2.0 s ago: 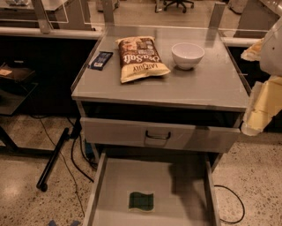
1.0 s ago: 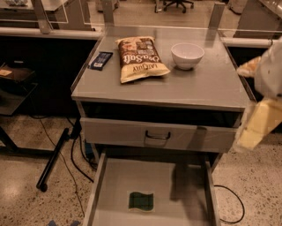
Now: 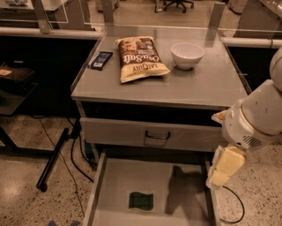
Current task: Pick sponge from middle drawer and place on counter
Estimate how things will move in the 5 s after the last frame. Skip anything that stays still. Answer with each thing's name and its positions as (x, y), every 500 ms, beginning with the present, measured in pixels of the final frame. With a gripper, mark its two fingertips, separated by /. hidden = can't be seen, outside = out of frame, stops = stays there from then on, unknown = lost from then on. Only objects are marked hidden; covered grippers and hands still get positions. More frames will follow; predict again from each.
robot gripper with yellow fingers: (212, 185)/(213, 117) (193, 205)/(196, 142) (176, 215)/(182, 157) (172, 217)/(178, 160) (158, 224)/(165, 168) (152, 223)/(160, 169) (141, 224)/(152, 174) (135, 224)/(145, 176) (132, 224)/(143, 178) (131, 222)/(143, 179) (132, 220)/(145, 178)

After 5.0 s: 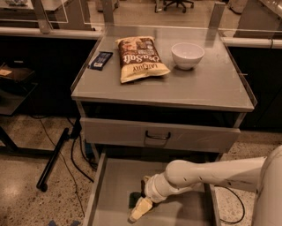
green and yellow sponge: (141, 202) (141, 202) (141, 203) (140, 204) (139, 206) (139, 207) (138, 209) (143, 204) (153, 194) (164, 184) (183, 168)
robot gripper with yellow fingers: (132, 220)/(145, 178) (133, 223)/(144, 183) (133, 222)/(143, 187) (133, 218)/(141, 191) (133, 213)/(139, 196) (133, 215)/(139, 197) (133, 216)/(138, 198) (138, 210)/(143, 193) (147, 199)/(152, 184) (156, 188)/(162, 174) (175, 171)/(180, 159)

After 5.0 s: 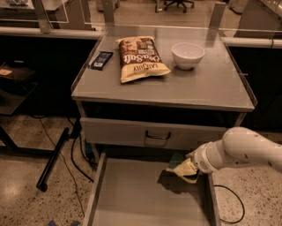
green and yellow sponge: (183, 168) (208, 151) (218, 143) (242, 137) (257, 133) (245, 110) (227, 81) (225, 78) (216, 78) (208, 82) (205, 87)
robot gripper with yellow fingers: (175, 171)/(180, 159) (198, 152)/(203, 141) (207, 144)/(211, 134) (230, 139)/(234, 128) (245, 135)/(248, 123) (232, 111)/(236, 101) (215, 83)/(220, 74) (214, 80)/(218, 71) (205, 80)/(209, 71) (197, 84)/(202, 75) (195, 89)/(200, 80)

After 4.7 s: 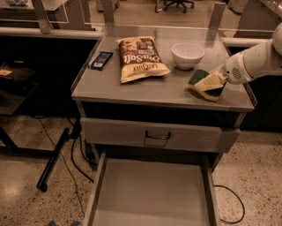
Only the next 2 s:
robot gripper with yellow fingers: (196, 87)/(200, 78) (194, 90)/(199, 80) (194, 90)/(199, 81) (194, 92)/(200, 81) (193, 98)/(203, 79)

